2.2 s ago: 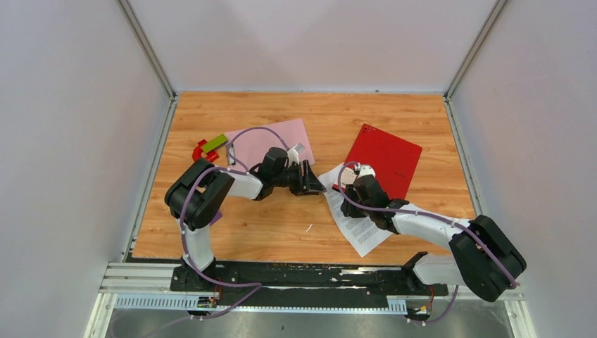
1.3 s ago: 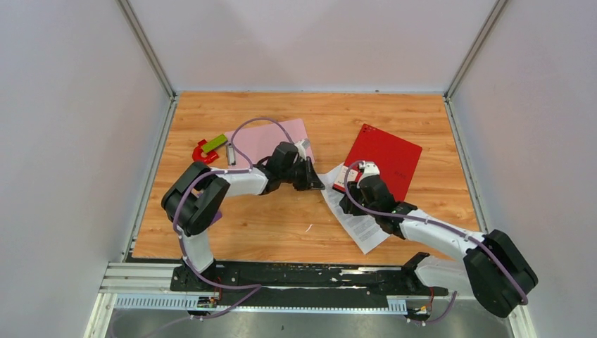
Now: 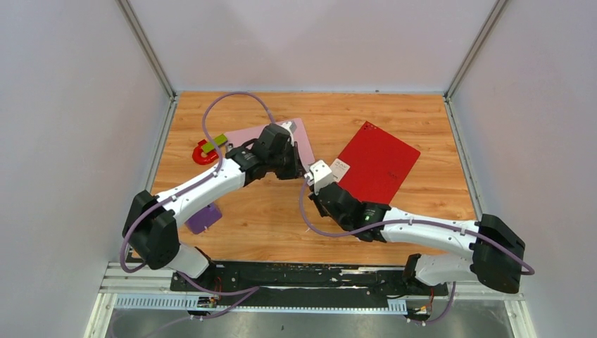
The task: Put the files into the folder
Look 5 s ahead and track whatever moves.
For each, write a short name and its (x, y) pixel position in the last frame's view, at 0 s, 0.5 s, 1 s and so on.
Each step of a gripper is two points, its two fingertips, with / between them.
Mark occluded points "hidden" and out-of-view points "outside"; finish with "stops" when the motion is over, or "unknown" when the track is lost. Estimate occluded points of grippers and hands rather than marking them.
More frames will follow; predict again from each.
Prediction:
white printed paper sheet: (326, 190) (322, 179) (350, 157) (338, 145) (332, 148) (341, 159) (359, 168) (373, 174) stops
pink clipboard: (269, 148) (269, 148) (269, 148) (269, 148) (269, 148) (269, 149) (270, 155) (272, 163) stops
robot's left gripper: (306, 174)/(306, 174) (264, 142)/(281, 140) (228, 145)/(243, 144) (220, 158)/(234, 158) (225, 163)/(237, 163) (231, 164)/(235, 164) (238, 173)/(241, 174) (248, 190)/(248, 190) (236, 172)/(249, 171) (231, 177)/(246, 174) (230, 186)/(246, 181)
robot's right gripper: (317, 194)/(317, 193) (325, 187)/(325, 187) (346, 140)/(347, 140) (347, 123)/(348, 123) (347, 131)/(347, 132) (367, 147)/(367, 147) (393, 163)/(393, 163) (402, 163)/(403, 164) (400, 161)/(401, 161) stops

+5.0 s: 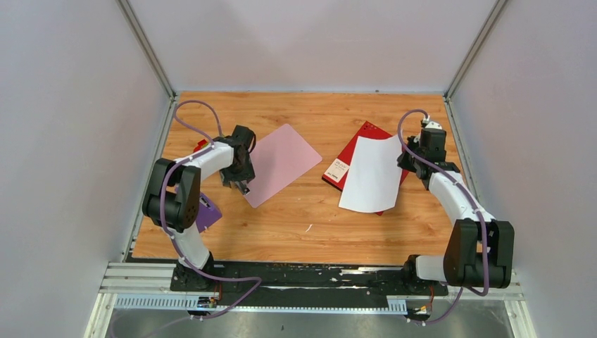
white printed paper sheet: (371, 175) (374, 165) (370, 146) (357, 147) (336, 173) (315, 202) (313, 210) (306, 212) (300, 212) stops
pink clipboard: (272, 163) (275, 166) (281, 174) (292, 192) (291, 203) (286, 209) stops
robot's left gripper: (230, 185)/(246, 181) (239, 181)/(243, 180) (241, 178)/(246, 178) (249, 187)/(253, 188) (258, 204)/(262, 205) (255, 207)/(259, 208) (238, 192)/(252, 194) (240, 200)/(255, 204) (245, 203)/(252, 205) stops
robot's right gripper: (399, 159)/(400, 159) (395, 149)/(395, 149) (383, 123)/(384, 123) (362, 130)/(363, 129) (323, 171)/(323, 171) (304, 222)/(304, 222) (300, 232)/(300, 231) (293, 234)/(293, 233) (285, 234)/(285, 233) (287, 239)/(288, 223) (290, 231)/(293, 214)

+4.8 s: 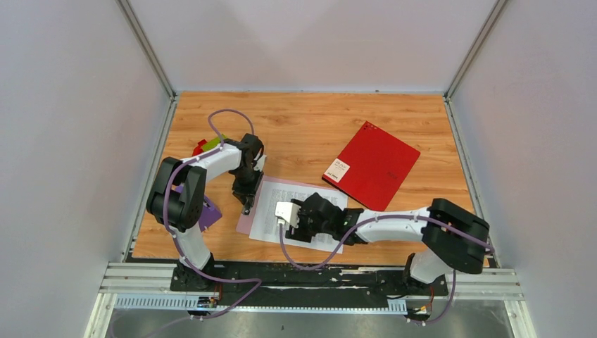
robot's right gripper: (292, 231)/(295, 213) (280, 227)/(284, 210) (274, 224)/(278, 208) (275, 221)/(280, 205) (276, 220)/(278, 205) (273, 219)/(273, 204) (272, 213)/(278, 191) (278, 211)/(286, 191) (277, 212)/(281, 192) (273, 212)/(274, 193) (275, 209)/(278, 190)

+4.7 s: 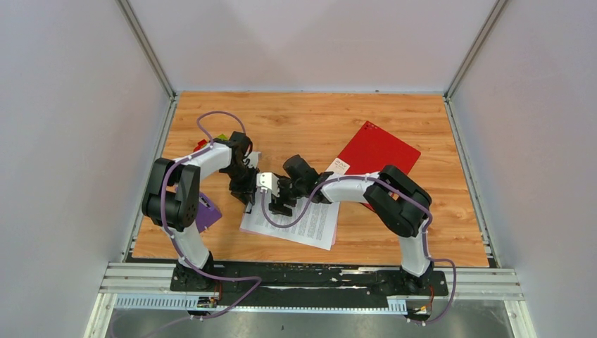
robot's right gripper: (273, 212)/(273, 192) (273, 203)/(281, 185) (287, 204)/(305, 194) (287, 204)/(301, 194) (289, 203)/(301, 193) (292, 205)/(303, 194) (292, 208)/(302, 195) (290, 211)/(296, 196) (287, 210)/(292, 194) (290, 207)/(295, 192) (290, 206)/(296, 191)

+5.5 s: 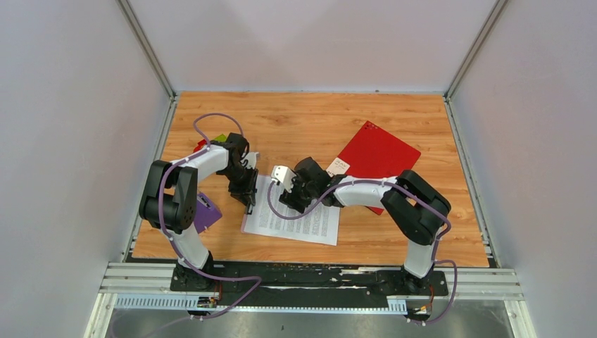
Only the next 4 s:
red folder with white label: (372, 166) (372, 166) (372, 166) (372, 166) (373, 166) (373, 166) (390, 157) (395, 154) (395, 154)
robot's left gripper: (249, 204)/(254, 204) (249, 204)/(254, 204) (249, 204)/(254, 204) (246, 202)/(256, 202) (241, 183)/(264, 184) (244, 187)/(266, 190) (243, 183)/(265, 187) (240, 163)/(263, 167) (229, 146)/(254, 151)
robot's right gripper: (290, 205)/(295, 191) (289, 204)/(292, 189) (288, 204)/(291, 189) (289, 205)/(292, 186) (292, 190)/(302, 173) (325, 176)/(336, 163) (346, 163)/(359, 154) (343, 148)/(368, 137) (357, 160)/(384, 156)

